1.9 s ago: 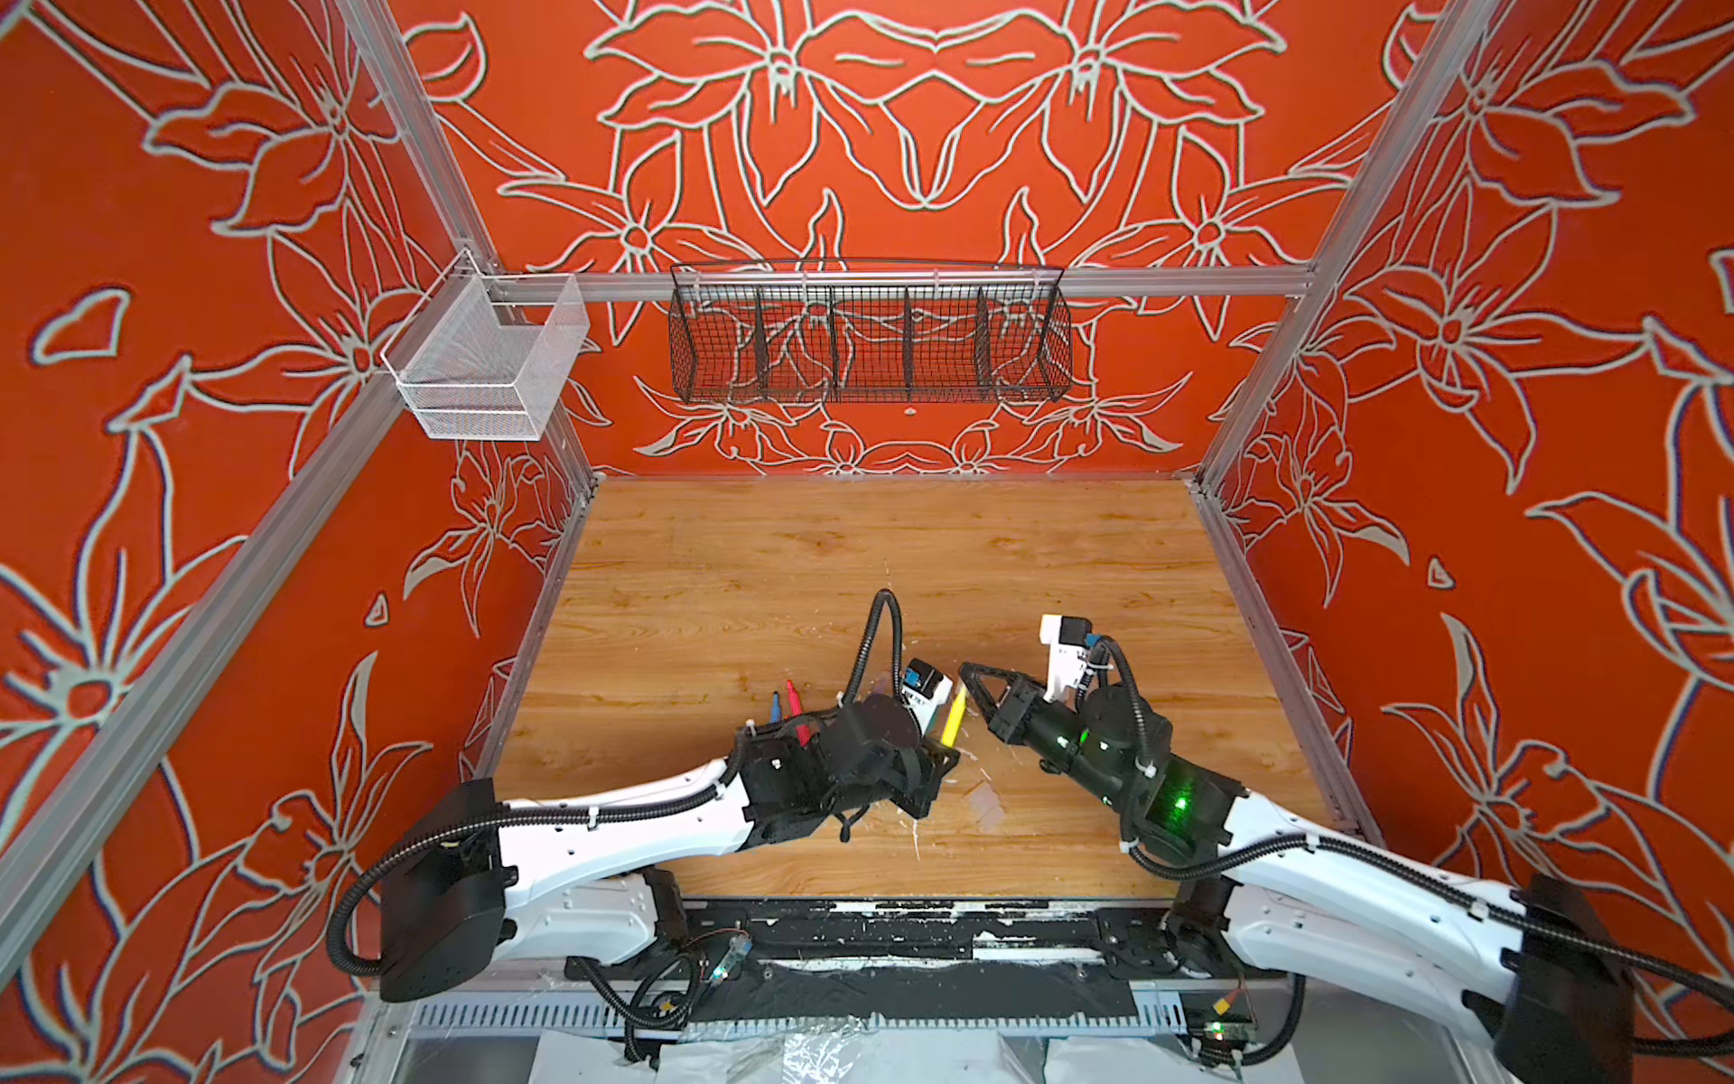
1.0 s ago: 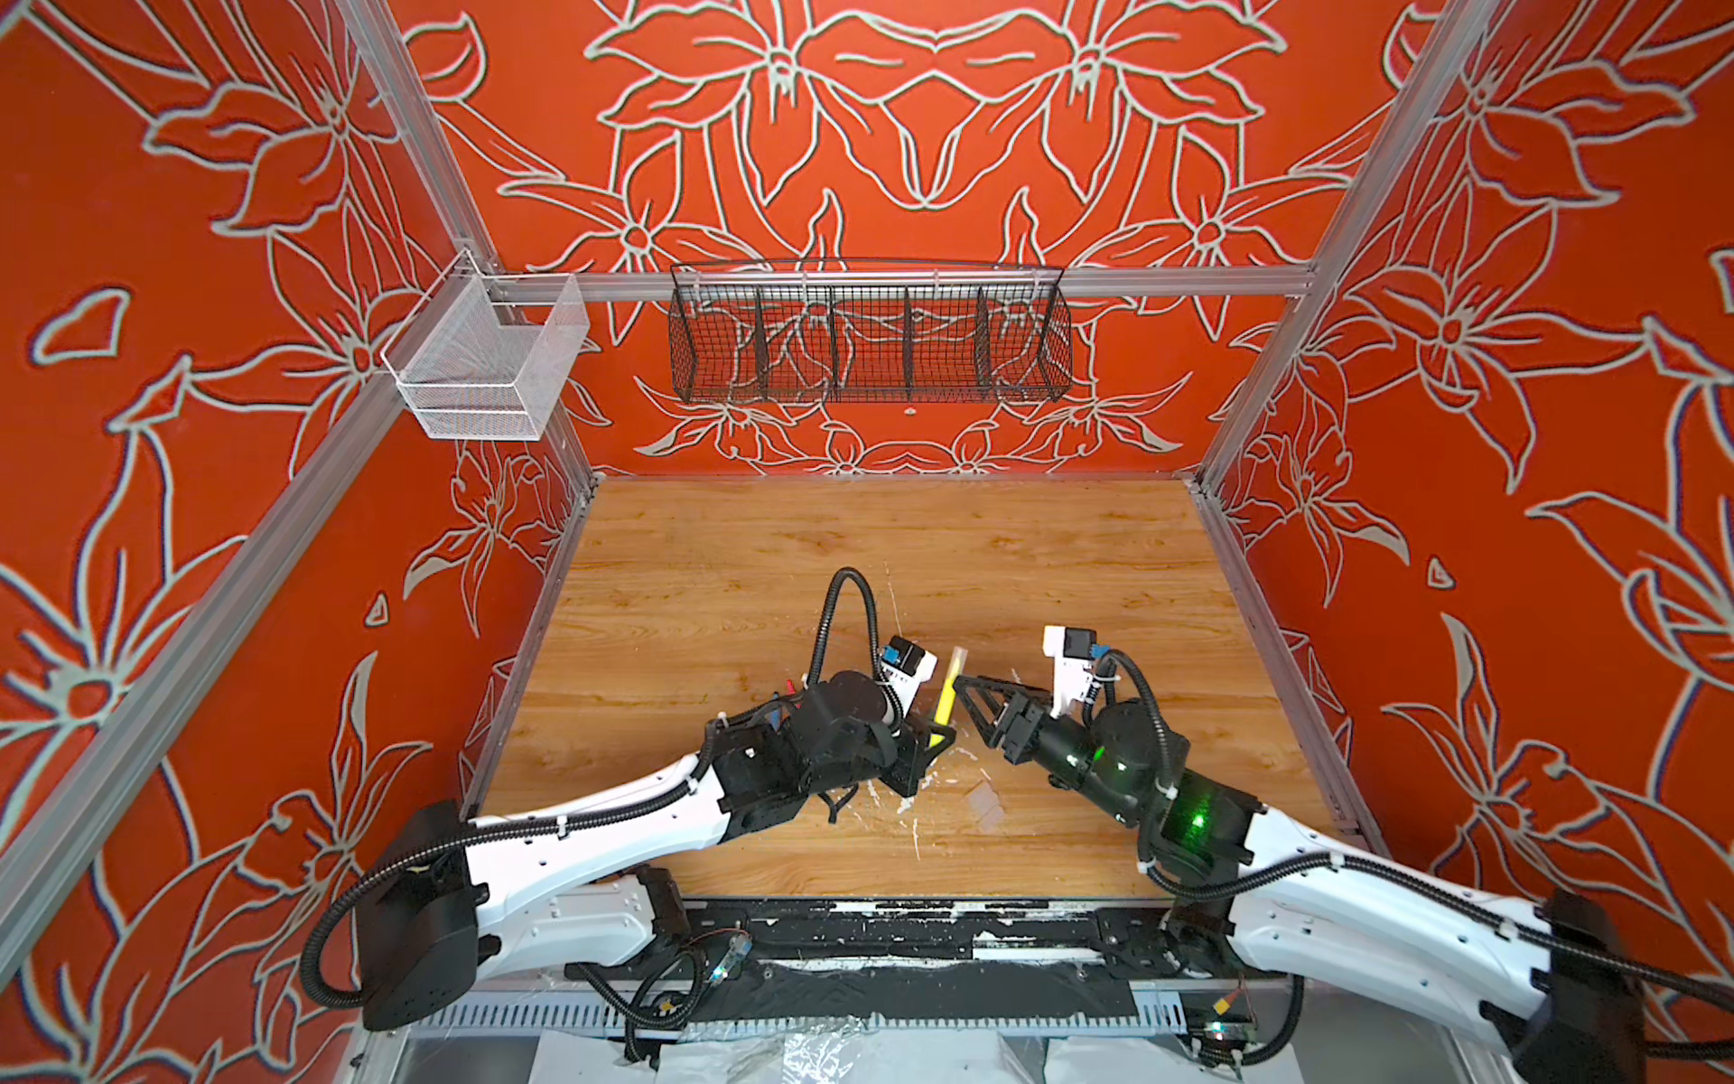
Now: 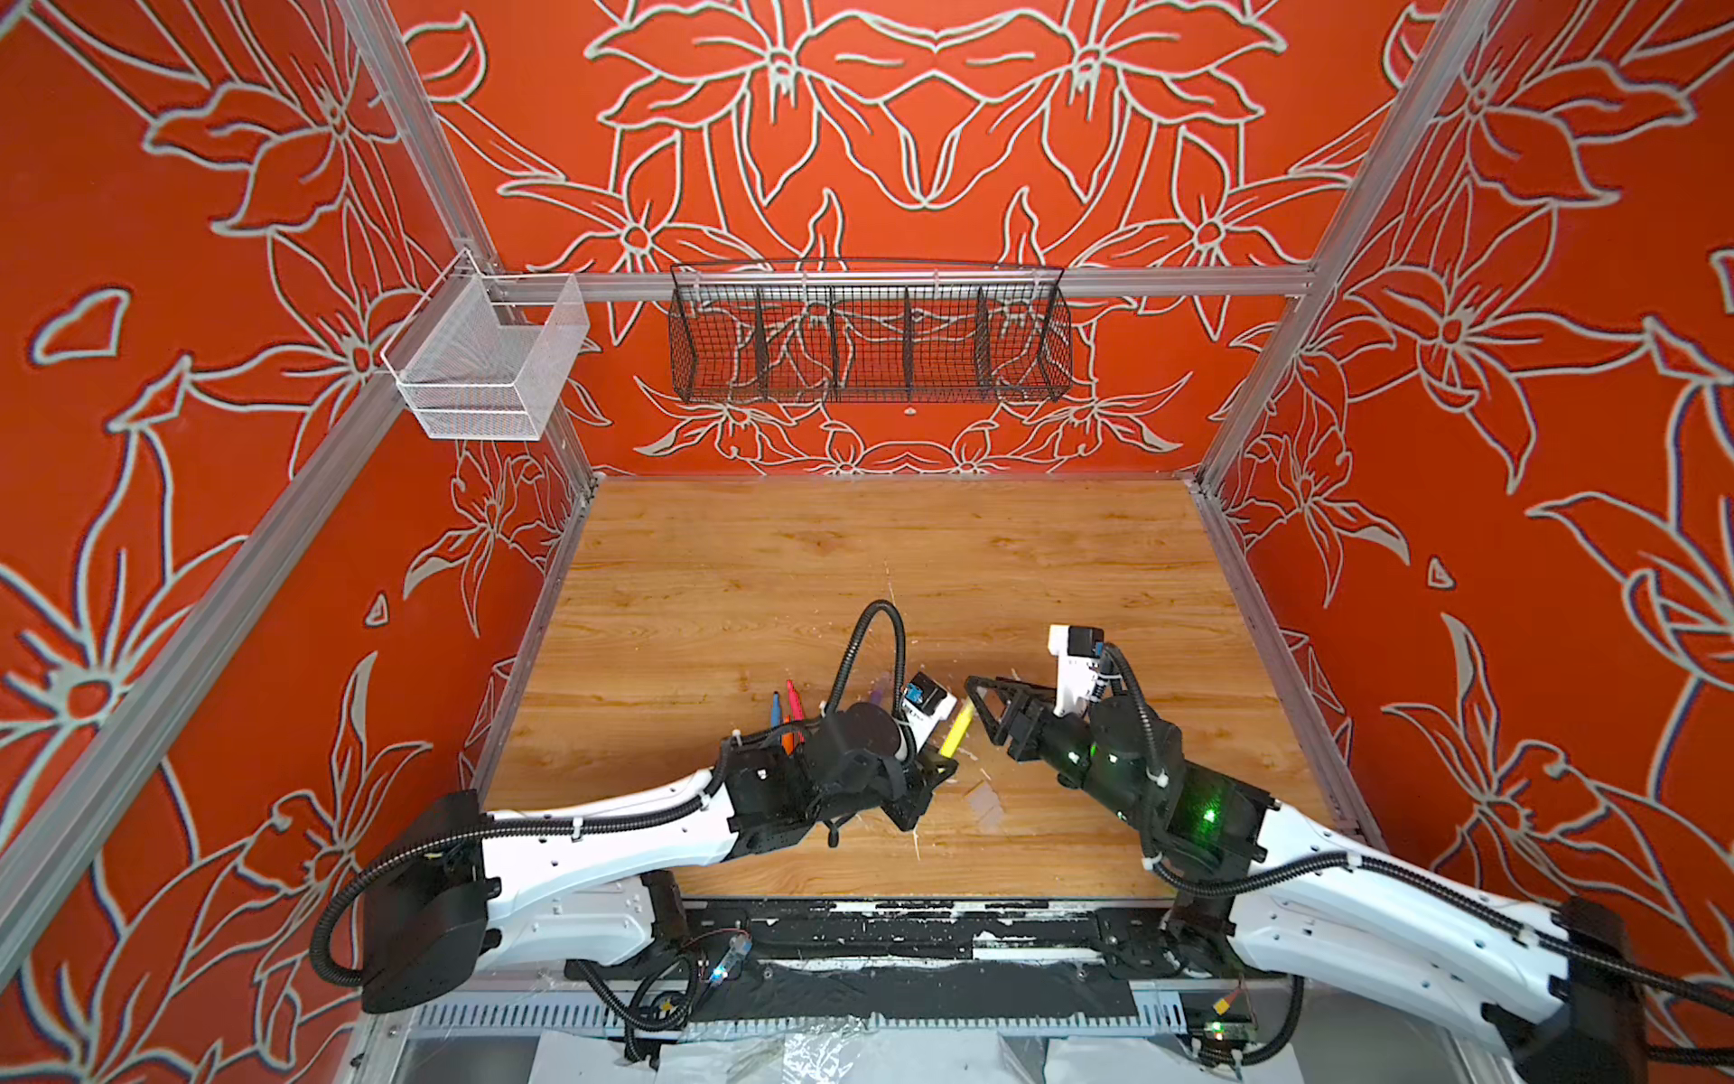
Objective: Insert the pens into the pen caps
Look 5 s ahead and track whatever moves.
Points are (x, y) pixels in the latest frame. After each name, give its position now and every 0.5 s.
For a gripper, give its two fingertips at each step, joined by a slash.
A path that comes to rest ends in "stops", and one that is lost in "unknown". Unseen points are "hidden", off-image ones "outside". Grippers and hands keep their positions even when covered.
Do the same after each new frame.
yellow pen: (954, 732) (954, 731) (953, 729) (951, 728) (951, 724) (950, 718) (948, 711) (945, 712) (940, 700) (935, 673) (924, 705)
translucent yellowish pen cap: (970, 699) (969, 699) (967, 699) (965, 699) (965, 695) (966, 688) (967, 681) (964, 684) (958, 671) (949, 641) (932, 677)
robot's left gripper: (946, 760)/(952, 766) (946, 762)/(952, 768) (943, 757)/(950, 763) (943, 757)/(949, 763) (943, 741)/(950, 747) (945, 735)/(952, 741) (939, 730)/(945, 736) (931, 731)/(937, 737) (926, 730)/(932, 737) (934, 704)/(940, 710) (908, 737)/(915, 741)
robot's right gripper: (969, 681)/(994, 682) (970, 679)/(990, 680) (961, 674)/(974, 674) (956, 677)/(964, 678) (955, 667)/(962, 667) (956, 663)/(963, 663) (951, 663)/(958, 663) (944, 670)/(951, 669) (944, 674)/(950, 673) (951, 708)/(977, 702) (1026, 688)/(1076, 686)

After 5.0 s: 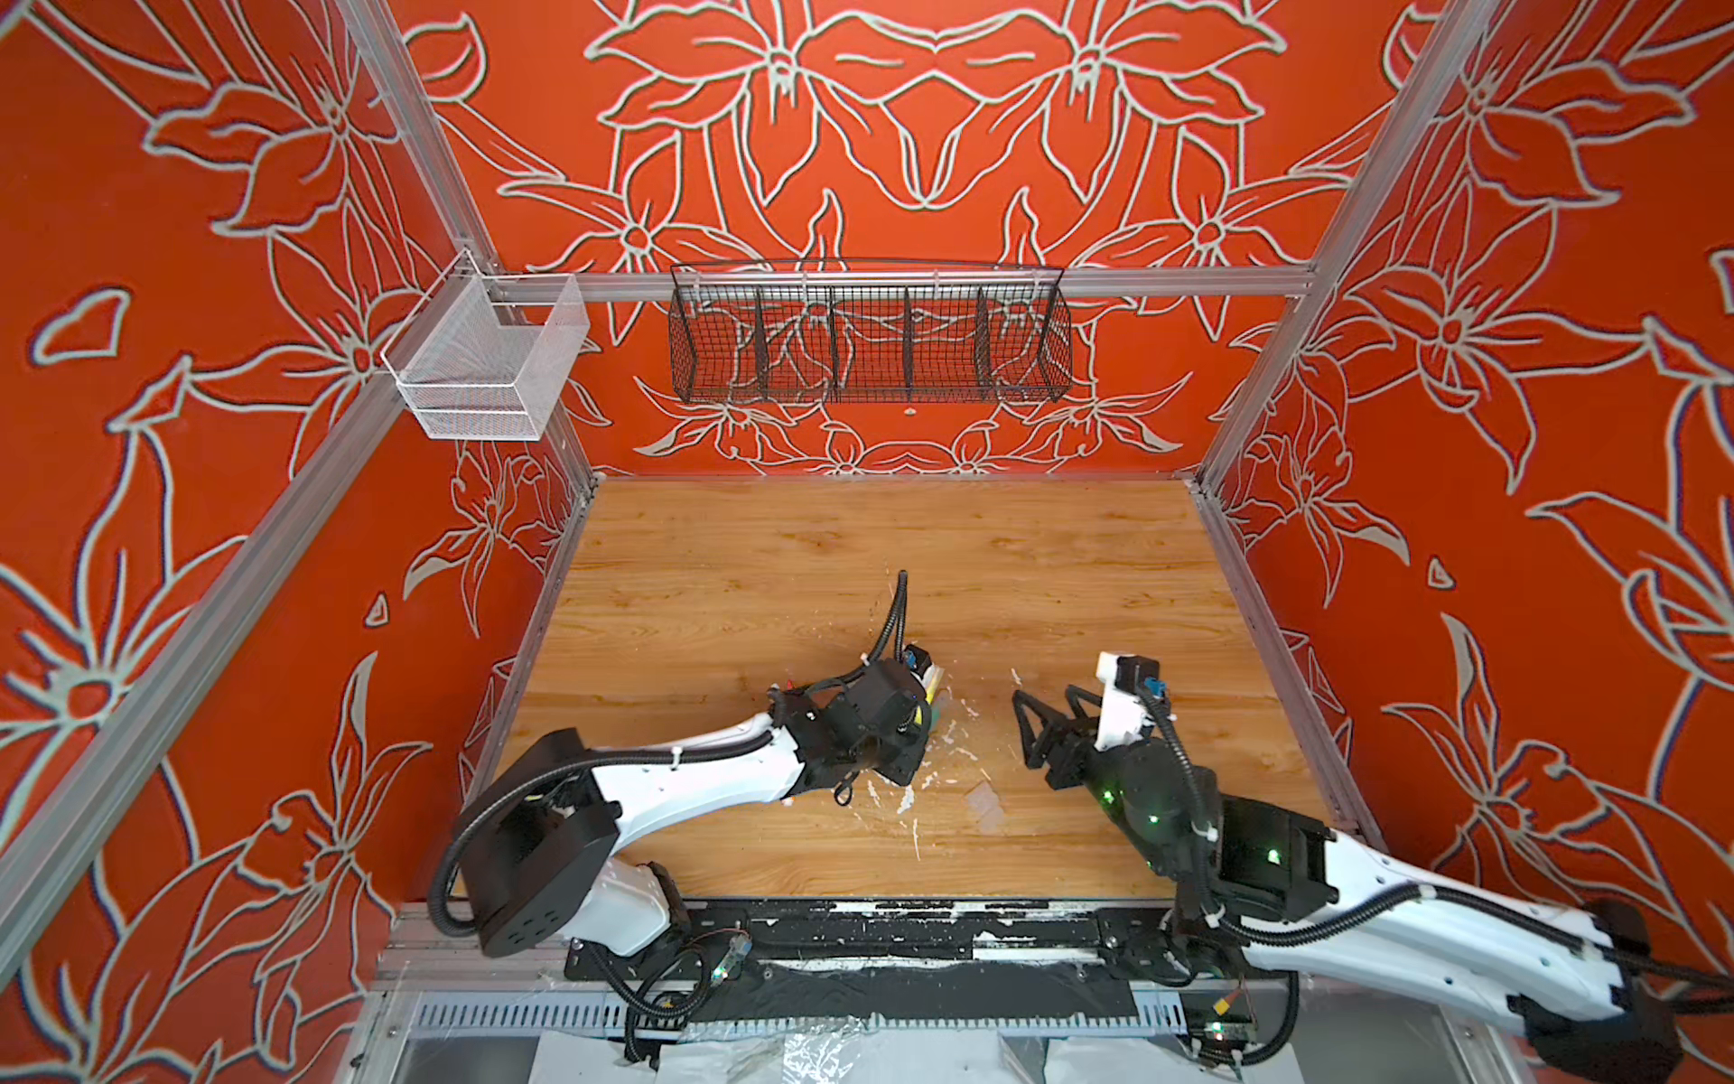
translucent yellowish pen cap: (932, 677) hidden hidden hidden hidden hidden (951, 707) stops
robot's left gripper: (910, 736)/(917, 740) (903, 742)/(910, 746) (901, 737)/(907, 741) (928, 728)/(935, 731) (925, 743)/(934, 749) (914, 699)/(940, 712) (861, 650)/(896, 650) (823, 668)/(852, 663) (782, 713)/(801, 709) (803, 725)/(820, 721) (810, 719)/(819, 717)
robot's right gripper: (1017, 692)/(1066, 688) (1086, 672)/(1150, 683) (1117, 669)/(1181, 688) (1113, 666)/(1174, 684) (1110, 665)/(1170, 682) (1111, 665)/(1171, 683) (1106, 670)/(1165, 686) stops

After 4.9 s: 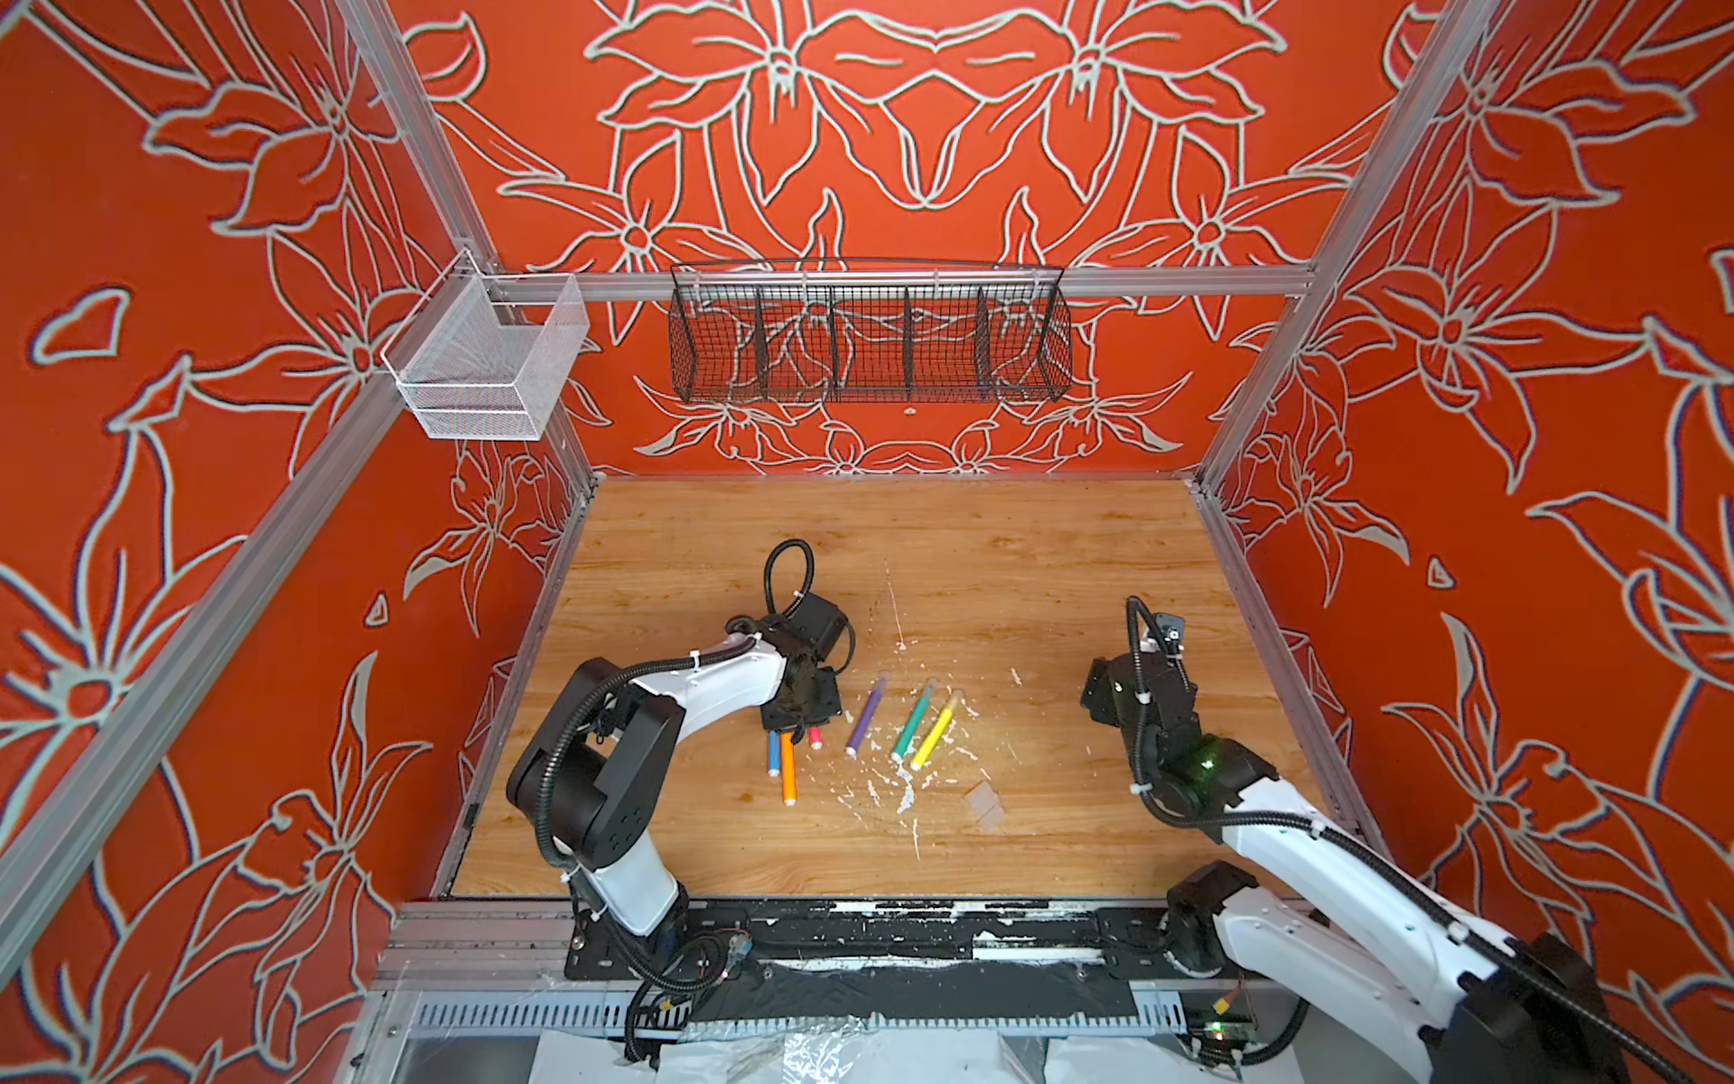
pink pen: (816, 713) (818, 710) (845, 675) (873, 684) (897, 707) (901, 714) (902, 715) (904, 713) (905, 713) (844, 694) (809, 697)
robot's left gripper: (808, 721)/(819, 718) (812, 717)/(819, 715) (837, 694)/(843, 694) (883, 713)/(889, 715) (884, 735)/(890, 738) (897, 742)/(902, 745) (898, 739)/(904, 743) (901, 735)/(914, 744) (908, 737)/(915, 742) (840, 706)/(848, 709) (797, 735)/(804, 737)
robot's right gripper: (1101, 660)/(1158, 675) (1103, 658)/(1161, 673) (1083, 657)/(1125, 673) (997, 684)/(1030, 692) (940, 693)/(968, 695) (892, 695)/(917, 696) (896, 694)/(906, 694) (900, 688)/(907, 688) (903, 688)/(910, 688) (933, 699)/(959, 700) (995, 753)/(1029, 751)

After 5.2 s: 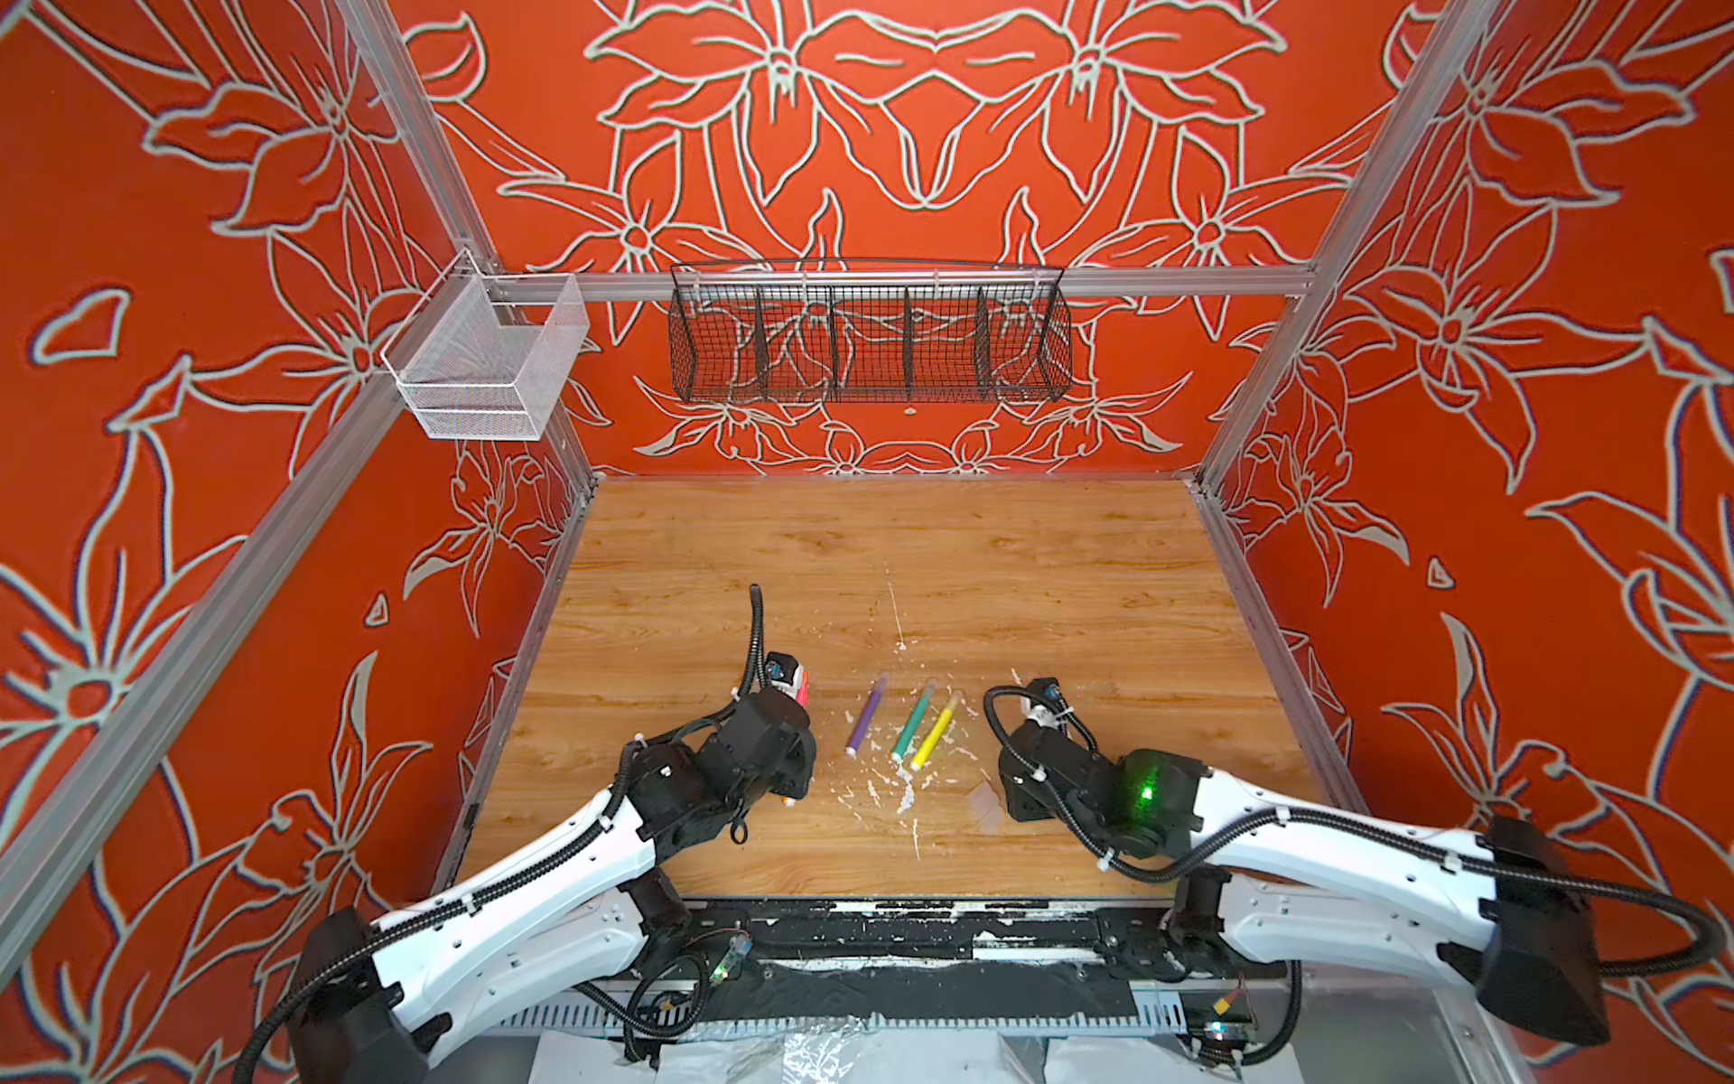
robot's right gripper: (1002, 770)/(1036, 767) (988, 789)/(1026, 784) (983, 818)/(1023, 811) (983, 827)/(1023, 819) (1006, 836)/(1038, 829) (1007, 835)/(1036, 829) (999, 820)/(1026, 815) stops

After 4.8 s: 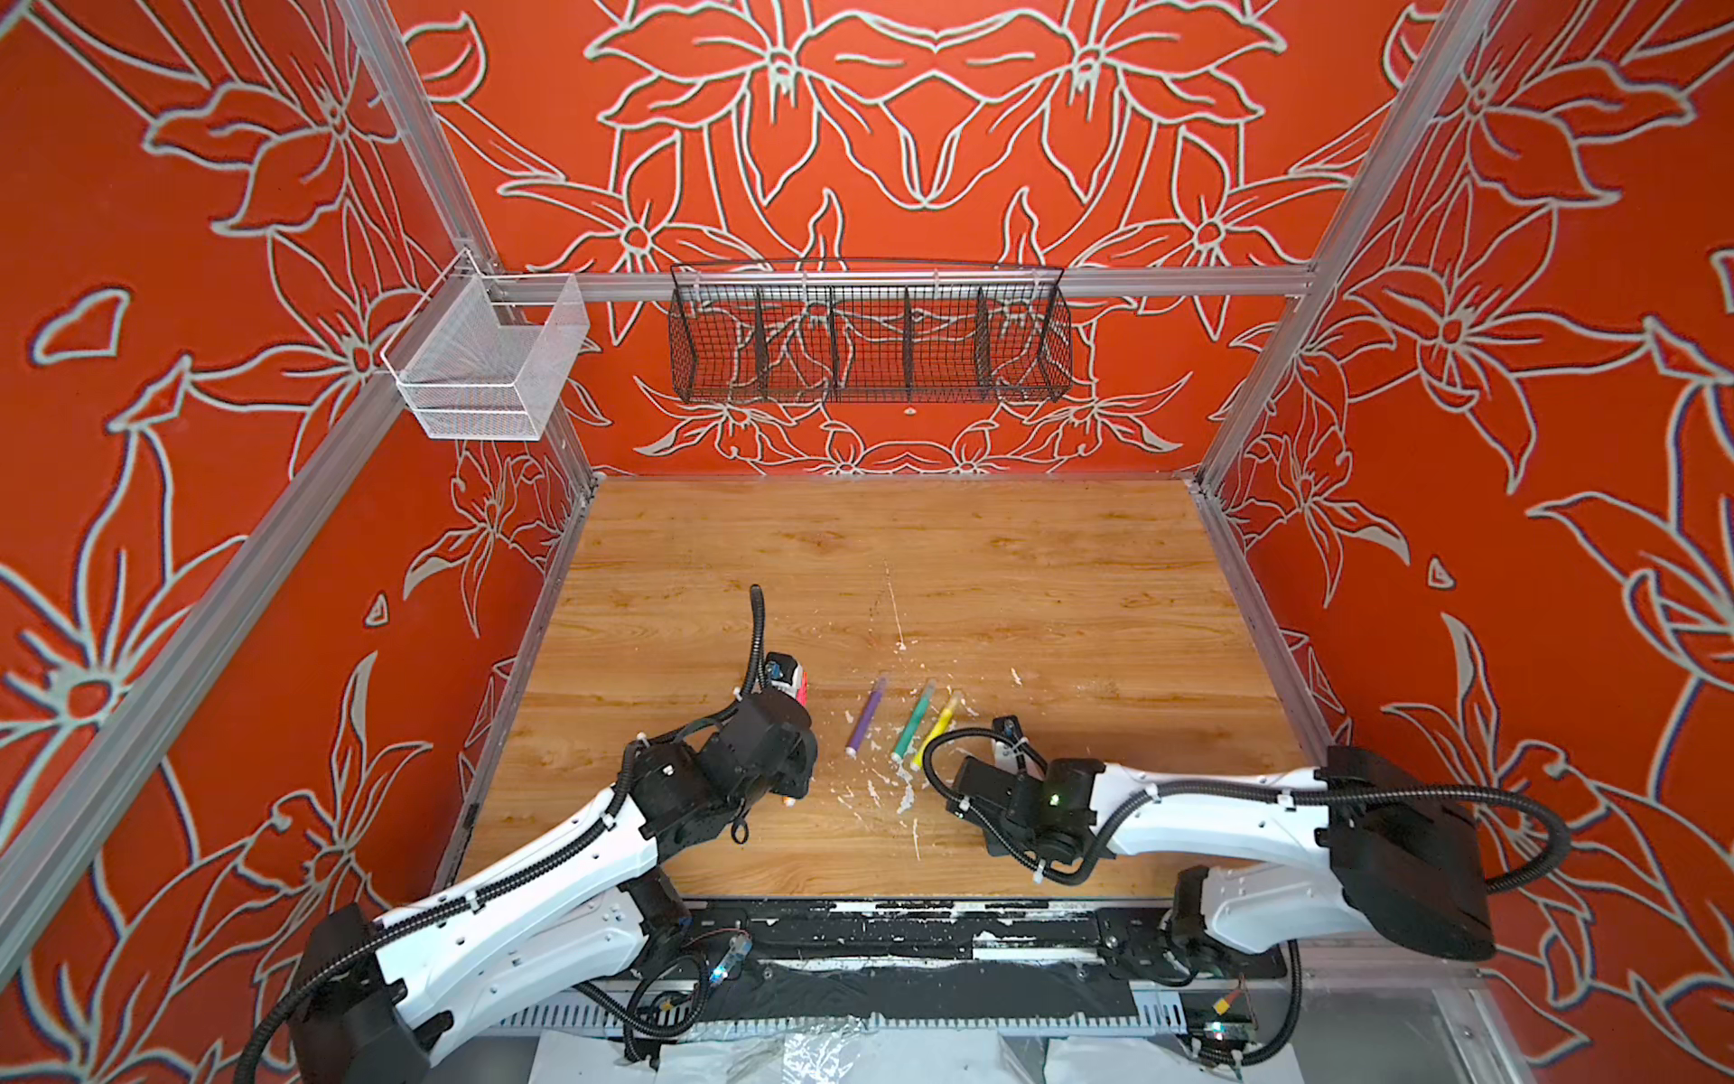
pink pen: (802, 702) (802, 702) (826, 715) (908, 748) (917, 747) (927, 746) (934, 745) (931, 742) (922, 736) stops
robot's left gripper: (793, 737)/(802, 738) (793, 737)/(802, 738) (826, 747)/(834, 750) (905, 776)/(912, 782) (934, 789)/(940, 795) (939, 783)/(945, 789) (932, 771)/(939, 777) (930, 768)/(937, 773) (923, 757)/(930, 762) stops
robot's right gripper: (1001, 817)/(1023, 814) (999, 813)/(1010, 811) (1004, 771)/(1015, 769) (990, 675)/(1000, 674) (982, 664)/(990, 664) (946, 672)/(953, 671) (947, 678)/(954, 677) (938, 684)/(945, 683) (930, 686)/(936, 685) (918, 686)/(925, 685) (914, 700)/(939, 694)

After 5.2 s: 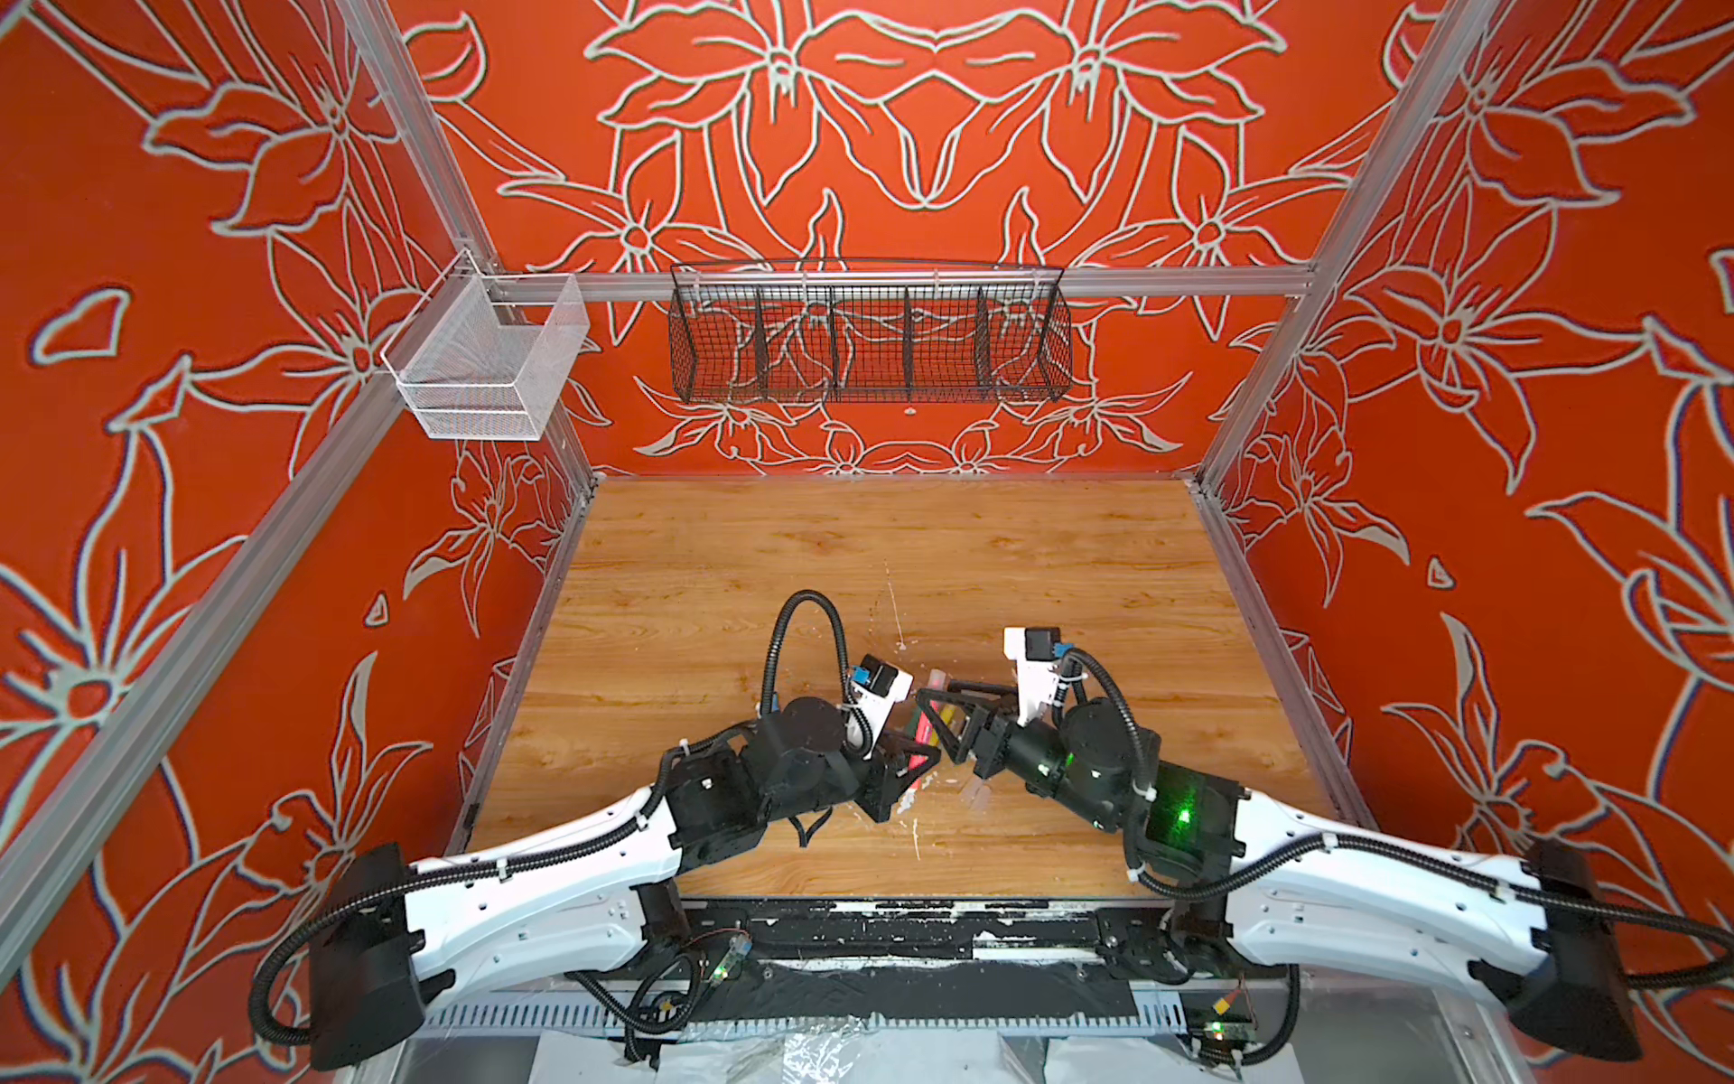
robot's left gripper: (930, 751)/(936, 756) (927, 762)/(933, 767) (929, 764)/(935, 769) (926, 756)/(931, 762) (933, 726)/(940, 731) (935, 715)/(941, 720) (928, 714)/(935, 719) (921, 729)/(927, 735) (918, 724)/(923, 730) (923, 719)/(929, 725) (902, 708)/(908, 712)
robot's right gripper: (919, 695)/(947, 687) (913, 672)/(944, 667) (919, 668)/(936, 666) (912, 671)/(919, 670) (928, 648)/(934, 647) (934, 641)/(941, 641) (927, 644)/(934, 644) (917, 663)/(924, 663) (915, 664)/(922, 664) (926, 656)/(932, 657) (927, 691)/(945, 690)

